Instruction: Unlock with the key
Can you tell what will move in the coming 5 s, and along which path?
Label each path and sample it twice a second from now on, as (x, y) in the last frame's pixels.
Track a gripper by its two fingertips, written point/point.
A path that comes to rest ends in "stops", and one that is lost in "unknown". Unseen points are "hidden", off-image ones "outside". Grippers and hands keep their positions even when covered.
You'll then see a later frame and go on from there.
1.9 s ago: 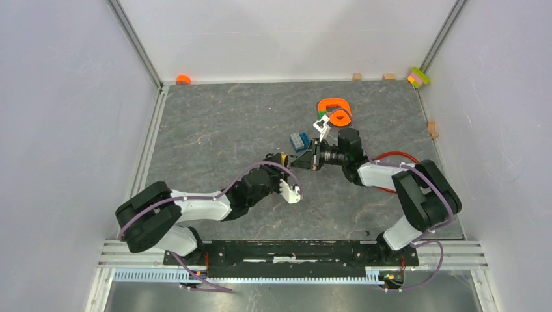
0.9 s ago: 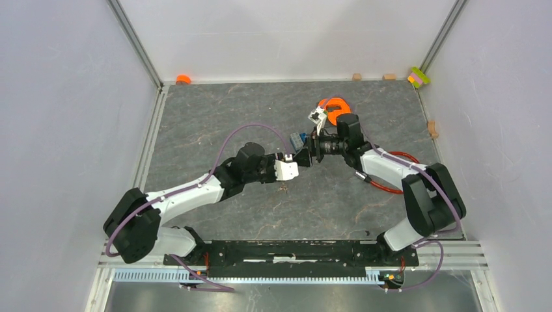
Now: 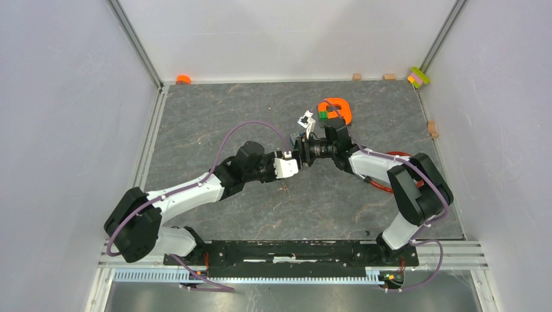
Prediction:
yellow padlock: hidden hidden (292, 156) (291, 162) (291, 166) (292, 164) (287, 154) (277, 151) (259, 140) (247, 141) (246, 142)
robot's left gripper: (280, 160)/(282, 170) (281, 161)/(283, 171) (279, 151)/(285, 175) (276, 143)/(279, 163) (285, 168)/(284, 180) (286, 172)/(286, 172) (275, 168)/(275, 170) (259, 151)/(264, 168) (243, 120)/(257, 137) (242, 127)/(256, 143) (243, 127)/(257, 144)
robot's right gripper: (281, 165)/(287, 160) (279, 168)/(283, 164) (284, 162)/(287, 160) (293, 170)/(294, 167) (292, 167)/(293, 164) (294, 165)/(294, 163) (289, 155)/(291, 156) (280, 150)/(282, 151) (260, 140)/(262, 140) (247, 142)/(250, 142) (244, 139)/(250, 139)

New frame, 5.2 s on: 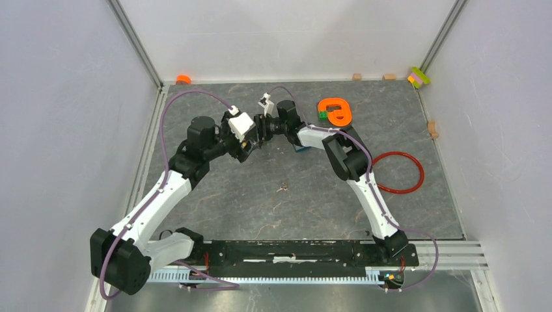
robot's left gripper: (244, 127)/(258, 144) (243, 127)/(259, 146) (237, 128)/(256, 143) (239, 136)/(257, 152) (260, 160)/(268, 183) (274, 163)/(276, 184) (243, 133)/(250, 149) (238, 145)/(241, 152) (230, 152)/(232, 157) (224, 138)/(234, 156) (256, 143)/(263, 166)
robot's right gripper: (243, 140)/(251, 138) (251, 134)/(262, 128) (288, 111)/(302, 99) (346, 142)/(363, 124) (360, 185)/(372, 164) (348, 185)/(360, 165) (348, 183)/(360, 162) (348, 185)/(360, 164) (347, 186)/(359, 166) (347, 187)/(359, 167) (362, 182)/(376, 162)

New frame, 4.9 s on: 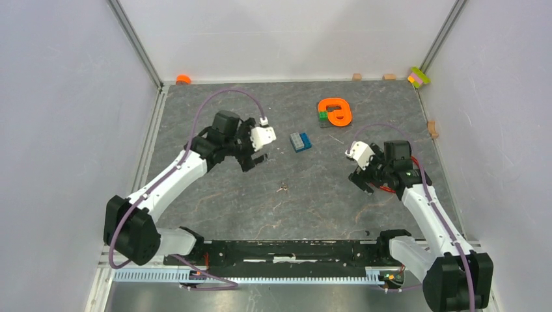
small silver keys: (283, 188) (283, 188) (283, 188) (283, 188) (284, 188) (288, 185) (296, 178) (299, 175) (298, 176) hidden hidden
robot's left gripper: (252, 139)/(260, 161) (274, 163)/(278, 184) (289, 171)/(286, 183) (289, 177)/(284, 188) (286, 182)/(284, 186) (286, 183)/(286, 183) (296, 173)/(296, 173) stops
robot's right gripper: (359, 184)/(373, 163) (364, 184)/(378, 163) (351, 185)/(363, 165) (348, 187)/(360, 167) (348, 188)/(360, 168) (341, 185)/(351, 164) (311, 184)/(315, 160) (307, 176)/(308, 161) (304, 176)/(304, 168) (305, 173)/(305, 171) (307, 173)/(307, 173)

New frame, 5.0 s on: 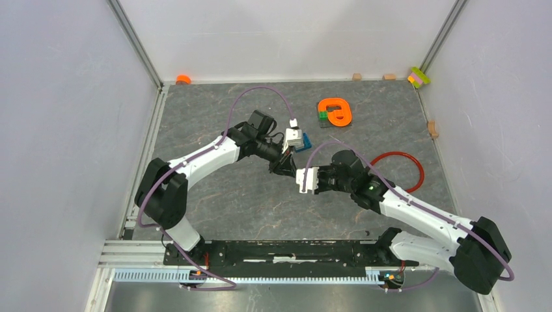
small silver keys: hidden hidden hidden hidden hidden hidden hidden hidden (306, 178) (299, 169) (298, 166)
robot's left gripper: (298, 174)/(298, 176) (291, 158)/(293, 176) (292, 154)/(293, 175) (302, 160)/(302, 171) (305, 170)/(305, 175) (305, 173)/(304, 178) (305, 174)/(305, 176) (306, 176)/(306, 176) (305, 178)/(305, 178) (296, 169)/(296, 169) (295, 165)/(295, 165)
robot's right gripper: (307, 173)/(307, 173) (311, 172)/(311, 172) (307, 169)/(307, 169) (305, 174)/(305, 174) (305, 175)/(305, 175) (306, 175)/(306, 175) (306, 175)/(306, 175) (307, 177)/(307, 177) (307, 180)/(309, 169) (326, 173)/(332, 155) (365, 182)/(372, 168)

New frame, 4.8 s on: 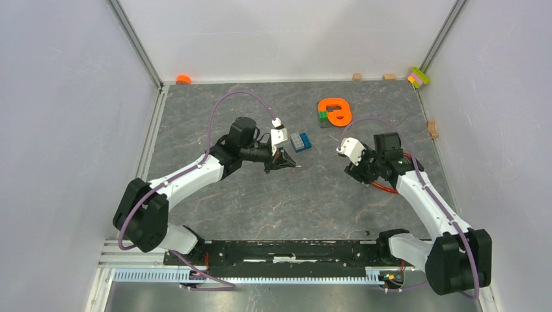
small silver keys: (298, 166) (298, 166) (298, 165) (298, 165) (302, 169) (303, 172) (303, 172) (303, 172) (302, 171) (302, 177) (302, 181)
red cable lock: (392, 172) (392, 172) (391, 173) (387, 175) (367, 173) (357, 172) (368, 175) (369, 176) (366, 176) (345, 173) (337, 171)
robot's left gripper: (295, 165)/(295, 165) (296, 163)/(296, 163) (296, 164)/(296, 164) (296, 164)/(296, 164) (300, 166)/(300, 166) (300, 170)/(300, 170) (300, 170)/(300, 170) (300, 170)/(300, 170) (300, 169)/(300, 169) (301, 175)/(301, 175) (300, 179)/(300, 179)
robot's right gripper: (356, 178)/(364, 163) (368, 190)/(374, 178) (368, 187)/(372, 179) (366, 185)/(367, 182) (350, 185)/(350, 183) (342, 185)/(342, 183) (354, 195)/(354, 191) (347, 199)/(349, 188) (347, 194)/(347, 193) (334, 187)/(333, 184) (330, 185)/(329, 182)

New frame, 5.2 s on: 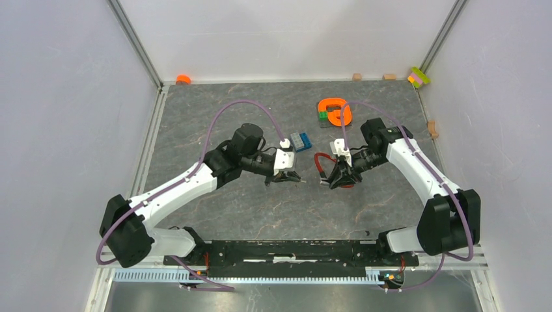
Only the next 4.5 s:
small silver keys: (302, 181) (306, 177) (310, 160) (311, 164) (312, 168) (312, 167) (313, 168) (313, 169) stops
red cable lock: (336, 171) (338, 161) (342, 154) (344, 152) (344, 152) (342, 154) stops
robot's left gripper: (300, 179)/(300, 179) (306, 175)/(306, 175) (310, 157)/(310, 157) (312, 161)/(312, 161) (314, 165)/(314, 165) (314, 164)/(314, 164) (315, 164)/(315, 164) (315, 166)/(315, 166) stops
robot's right gripper: (329, 184)/(328, 181) (329, 178)/(329, 174) (330, 173)/(331, 169) (332, 169)/(333, 165) (332, 169)/(333, 165) (331, 173)/(332, 169) stops

